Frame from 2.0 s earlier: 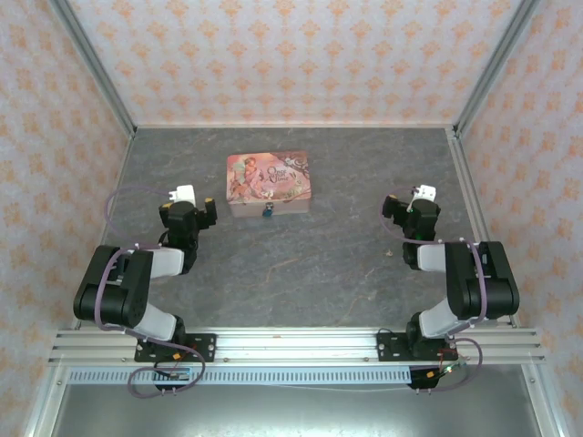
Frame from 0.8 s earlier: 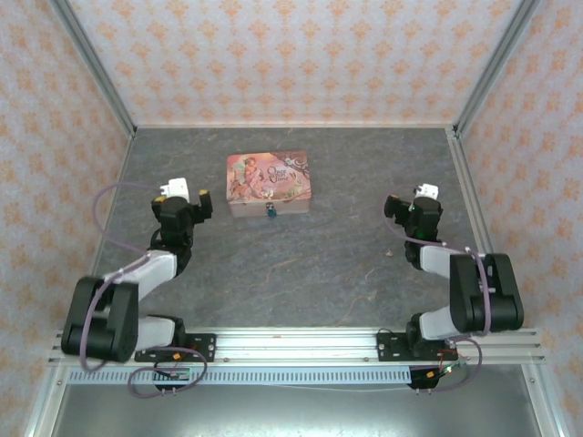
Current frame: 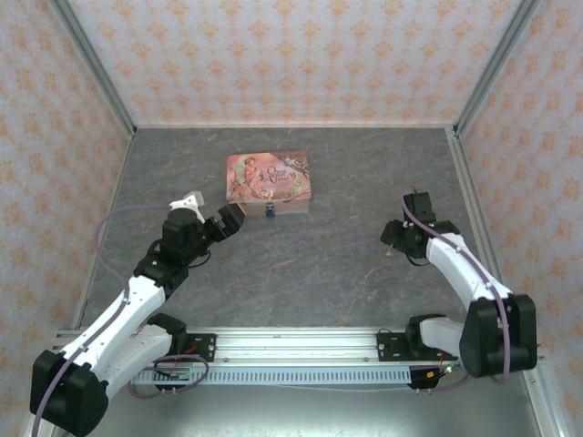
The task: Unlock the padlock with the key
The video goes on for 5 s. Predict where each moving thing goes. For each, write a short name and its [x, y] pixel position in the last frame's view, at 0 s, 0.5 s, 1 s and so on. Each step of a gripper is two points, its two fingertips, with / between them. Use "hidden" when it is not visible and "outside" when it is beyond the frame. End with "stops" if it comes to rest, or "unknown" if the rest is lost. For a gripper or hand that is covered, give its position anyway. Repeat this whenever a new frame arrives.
small silver key: [389, 253] [389, 253] [389, 253] [389, 253] hidden [365, 217] [360, 207] [355, 197] [346, 190] [334, 186] [323, 182]
robot's left gripper: [216, 221]/[239, 208] [227, 228]/[250, 216] [230, 228]/[254, 217] [229, 228]/[253, 216] [230, 228]/[253, 216] [261, 210]/[275, 194] [316, 194]/[325, 181] [341, 189]/[347, 179] [349, 188]/[353, 183] [352, 187]/[352, 187] [324, 173]/[324, 173]
robot's right gripper: [389, 236]/[405, 244] [389, 248]/[398, 252] [386, 250]/[394, 253] [388, 252]/[391, 253] [384, 250]/[384, 250] [375, 210]/[375, 210] [371, 190]/[371, 190] [362, 192]/[362, 192] [361, 192]/[361, 192] [360, 192]/[360, 192] [359, 195]/[366, 199]

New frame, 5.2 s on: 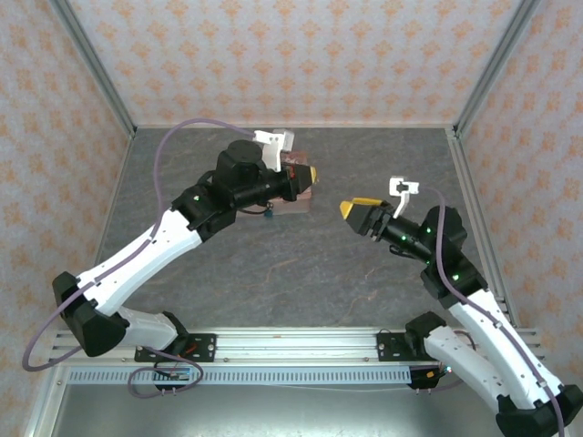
pink illustrated tin box: [269, 184] [269, 184] [269, 184] [269, 184] [269, 184] [269, 184] [269, 184] [269, 184] [272, 185] [287, 192] [303, 203]
small blue padlock: [269, 211] [268, 211] [268, 211] [271, 211] [269, 211] [270, 211] [270, 211] [269, 211] [272, 212] [282, 220] [289, 231]
small silver key: [318, 180] [317, 188] [316, 196] hidden hidden [324, 199] [329, 200] [337, 201] [343, 203] [345, 207] [345, 213]
robot's left gripper: [314, 171]/[314, 171] [316, 188]/[316, 188] [316, 190]/[316, 190] [316, 190]/[316, 190] [315, 190]/[315, 190] [289, 168]/[303, 172] [277, 167]/[300, 168] [291, 173]/[313, 173] [296, 176]/[316, 177] [319, 188]/[337, 193] [327, 207]/[343, 213]
robot's right gripper: [343, 204]/[354, 201] [325, 210]/[332, 200] [316, 205]/[320, 198] [316, 201]/[317, 199] [315, 199]/[315, 199] [322, 201]/[322, 201] [340, 206]/[340, 206] [346, 207]/[347, 207] [347, 206]/[347, 206] [349, 210]/[349, 210] [350, 221]/[350, 221]

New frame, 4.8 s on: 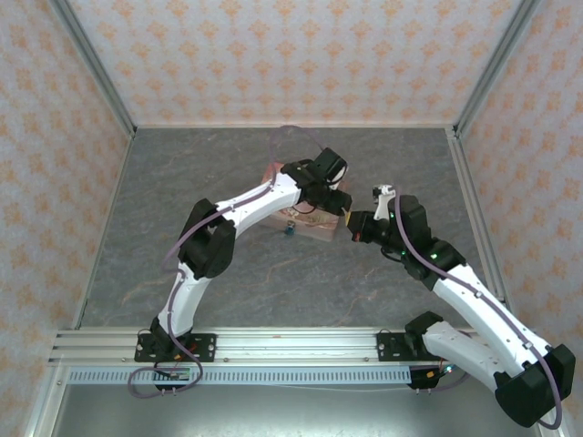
small silver key: [344, 211] [345, 217] [344, 214] [336, 213] [330, 214] [329, 216] [336, 219] [339, 221] stops
robot's left gripper: [327, 202]/[344, 208] [326, 210]/[342, 215] [317, 206]/[336, 212] [277, 213]/[301, 220] [261, 228]/[283, 236] [264, 234]/[283, 240] [269, 234]/[286, 240] [273, 240]/[287, 244] [276, 236]/[288, 240] [278, 234]/[289, 238] [279, 233]/[288, 236]
robot's right gripper: [349, 216]/[349, 216] [350, 221]/[350, 221] [349, 219]/[349, 219] [340, 221]/[340, 221] [334, 215]/[334, 215] [331, 224]/[331, 224] [341, 224]/[341, 224] [343, 226]/[343, 226] stops

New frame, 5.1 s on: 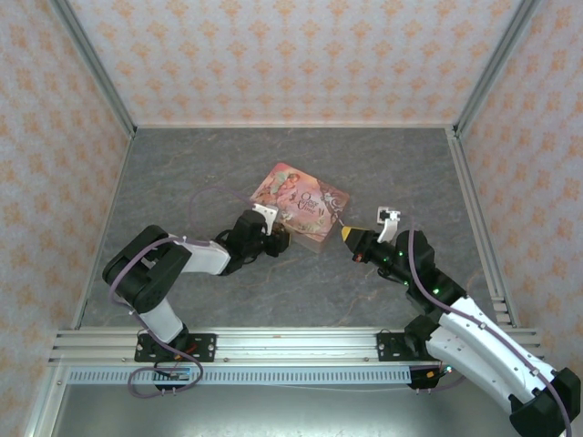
small silver key: [342, 224] [342, 225] [335, 234] [329, 243] [326, 244] [322, 241] [319, 237] stops
robot's left gripper: [279, 233]/[288, 235] [281, 233]/[288, 235] [291, 233]/[296, 233] [301, 233]/[305, 230] [310, 228]/[313, 226] stops
robot's right gripper: [346, 229]/[346, 229] [345, 231]/[346, 231] [339, 247]/[339, 247] [334, 246]/[335, 246] [331, 249]/[331, 249] [324, 243]/[324, 243] [324, 240]/[324, 240] stops

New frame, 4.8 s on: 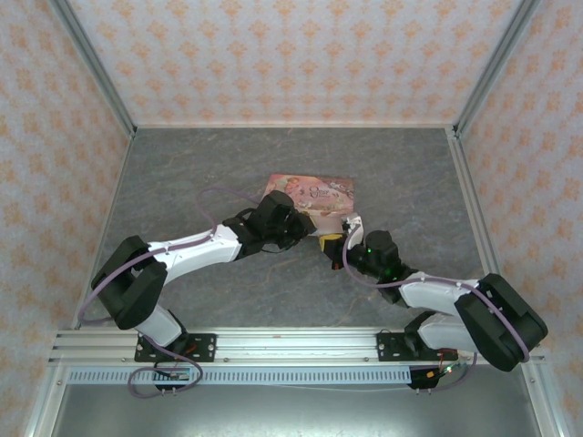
robot's right gripper: [322, 238]/[322, 238] [321, 238]/[322, 238] [323, 235]/[323, 235] [321, 235]/[321, 235] [323, 232]/[323, 232] [328, 236]/[328, 236] [334, 229]/[334, 229] stops

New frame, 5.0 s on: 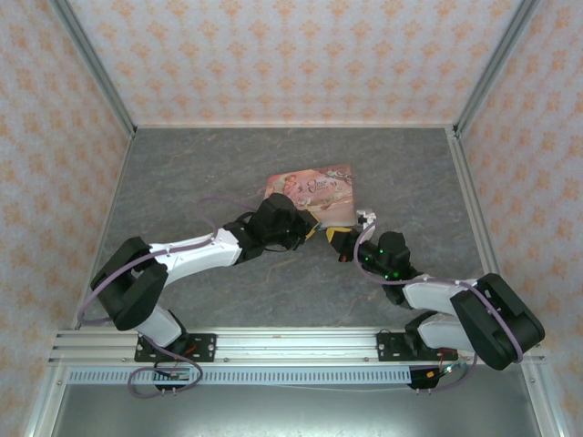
small blue padlock: [318, 227] [318, 227] [315, 226] [312, 225] [310, 225] [310, 230] hidden hidden [300, 236] stops
small silver key: [323, 229] [323, 228] [320, 227] [317, 226] [314, 226] [313, 231] hidden hidden [305, 240] stops
robot's left gripper: [315, 227]/[317, 223] [315, 227]/[317, 223] [312, 226]/[314, 223] [310, 225]/[312, 221] [308, 223]/[310, 220] [307, 230]/[309, 227] [306, 242]/[314, 233] [287, 240]/[299, 225] [284, 241]/[293, 228] [293, 249]/[299, 238] [297, 246]/[302, 236]
robot's right gripper: [329, 230]/[330, 230] [329, 228]/[329, 228] [325, 227]/[325, 227] [321, 226]/[321, 226] [316, 223]/[316, 223] [315, 232]/[315, 232] [314, 237]/[314, 237] [313, 239]/[313, 239] stops

